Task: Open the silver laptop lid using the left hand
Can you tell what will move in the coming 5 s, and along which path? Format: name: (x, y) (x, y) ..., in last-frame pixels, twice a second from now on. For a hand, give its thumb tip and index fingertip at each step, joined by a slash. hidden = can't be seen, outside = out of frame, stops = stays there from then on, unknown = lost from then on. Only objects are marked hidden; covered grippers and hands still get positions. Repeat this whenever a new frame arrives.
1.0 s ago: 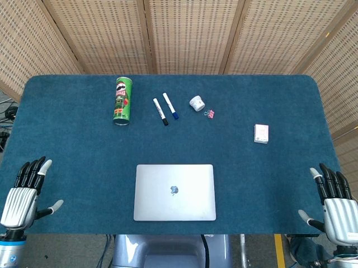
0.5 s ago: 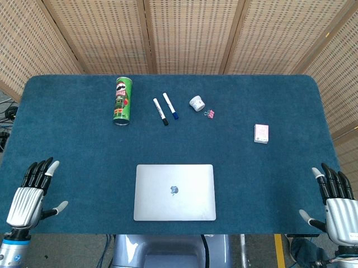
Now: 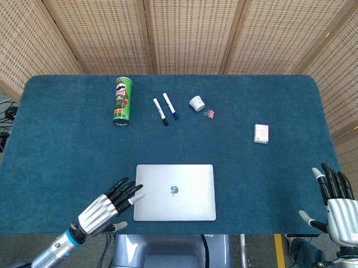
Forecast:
silver laptop: (175, 193) (175, 193) (175, 193) (175, 193) (175, 193) (177, 187) (177, 181) (178, 174) (178, 170) (177, 168) (175, 166)
left robot hand: (126, 224)/(144, 195) (149, 228)/(176, 204) (164, 227)/(191, 203) (170, 226)/(197, 203) (174, 224)/(200, 200) (178, 217)/(200, 198) (181, 208)/(200, 189) (182, 196)/(201, 174) (182, 189)/(200, 167) (180, 186)/(197, 164) (176, 183)/(193, 161)
right robot hand: (300, 211)/(313, 169) (302, 212)/(315, 168) (302, 211)/(316, 167) (302, 210)/(315, 167) (303, 210)/(317, 167) (303, 210)/(317, 167) (301, 212)/(314, 168) (278, 216)/(273, 191) (244, 219)/(229, 207) (231, 204)/(218, 194) (219, 200)/(209, 189)

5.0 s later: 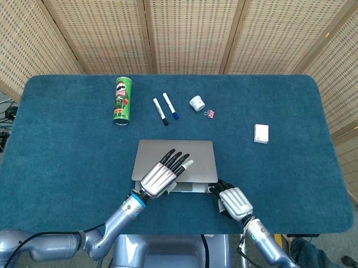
silver laptop: (175, 166) (175, 166) (175, 165) (175, 165) (176, 164) (175, 162) (176, 159) (176, 155) (176, 151) stops
left robot hand: (176, 183)/(193, 161) (176, 183)/(192, 161) (170, 180)/(187, 156) (161, 170)/(177, 143) (160, 150)/(172, 122) (160, 137)/(168, 108) (158, 130)/(164, 101) (155, 123)/(159, 93) (150, 116)/(152, 86) (145, 113)/(145, 83) (143, 112)/(142, 81)

